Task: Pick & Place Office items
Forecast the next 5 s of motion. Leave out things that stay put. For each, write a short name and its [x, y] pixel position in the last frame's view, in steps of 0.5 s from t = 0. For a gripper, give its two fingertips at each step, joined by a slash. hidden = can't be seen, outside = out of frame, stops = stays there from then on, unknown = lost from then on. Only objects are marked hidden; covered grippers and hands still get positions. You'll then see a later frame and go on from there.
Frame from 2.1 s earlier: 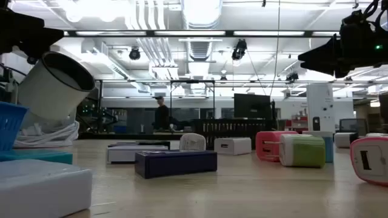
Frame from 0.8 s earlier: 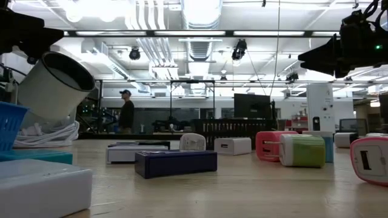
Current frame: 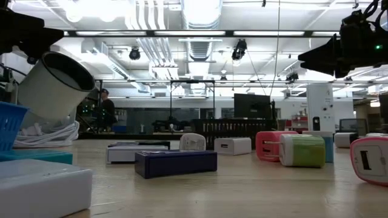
robot's right gripper: [297, 59]/[300, 66] [297, 59]/[300, 66] [297, 59]/[300, 66] [297, 59]/[300, 66] [297, 57]/[300, 66] [297, 53]/[302, 63] [289, 61]/[299, 69] [277, 72]/[292, 75] [260, 70]/[275, 63] [244, 69]/[260, 60] [243, 73]/[258, 68]

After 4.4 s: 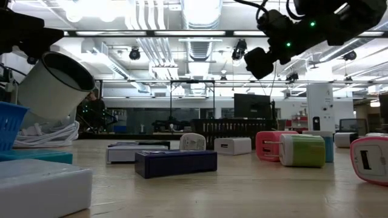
robot's right gripper: [246, 69]/[261, 60] [244, 72]/[259, 66] [240, 82]/[256, 81] [248, 95]/[263, 94] [249, 114]/[263, 110] [254, 121]/[267, 118] [251, 121]/[264, 120] [254, 123]/[267, 123] [254, 128]/[266, 128] [251, 128]/[263, 129] [249, 140]/[261, 140]

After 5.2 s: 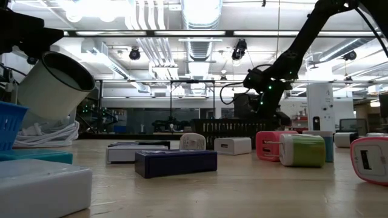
black charger: hidden hidden hidden hidden [239, 76] [229, 66] [230, 90] [232, 114] hidden hidden hidden
robot's right gripper: [248, 137]/[259, 138] [249, 137]/[259, 138] [250, 137]/[259, 137] [247, 113]/[256, 115] [229, 69]/[236, 75] [222, 65]/[226, 74] [223, 87]/[226, 94] [227, 125]/[231, 129] [229, 138]/[234, 141] [228, 139]/[232, 142] [225, 137]/[231, 141]

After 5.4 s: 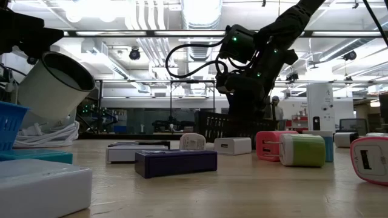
white and black charger: [346, 140] [346, 140] [346, 140] [346, 140] [346, 140] [346, 140] [346, 140] [346, 140] [344, 140] [342, 139] [335, 133]
robot's right gripper: [224, 137]/[231, 141] [214, 113]/[222, 121] [226, 68]/[235, 78] [278, 77]/[295, 84] [316, 98]/[336, 97] [338, 128]/[358, 124] [334, 143]/[354, 142] [337, 148]/[356, 146] [337, 146]/[349, 145] [338, 146]/[347, 146] [326, 137]/[335, 137]

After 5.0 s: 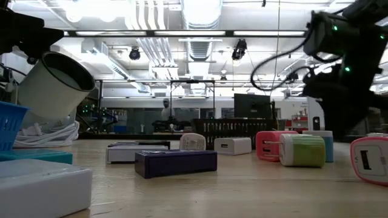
white and black charger: [335, 133] [286, 92] [254, 80] [239, 97] [227, 118] hidden hidden hidden hidden hidden hidden
robot's right gripper: [326, 137]/[335, 137] [279, 92]/[286, 95] [248, 80]/[253, 85] [231, 105]/[235, 109] [223, 123]/[227, 125] [222, 132]/[225, 134] [226, 140]/[230, 141] [221, 136]/[226, 138] [220, 135]/[225, 138] [207, 92]/[216, 96] [251, 68]/[263, 72]

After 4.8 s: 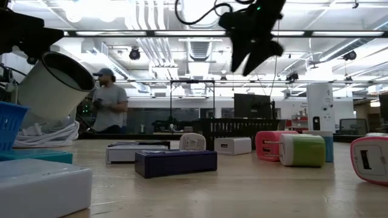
white charger: [378, 142] [378, 142] [378, 142] [378, 142] [378, 142] [378, 142] [360, 125] [337, 103] [315, 82] [272, 58] [242, 70]
robot's right gripper: [233, 72]/[243, 76] [285, 71]/[301, 73] [332, 83]/[355, 82] [359, 114]/[387, 112] [363, 140]/outside [366, 151]/outside [371, 151]/outside [356, 139]/[373, 140] [297, 84]/[307, 88] [259, 60]/[267, 64] [230, 72]/[236, 76]

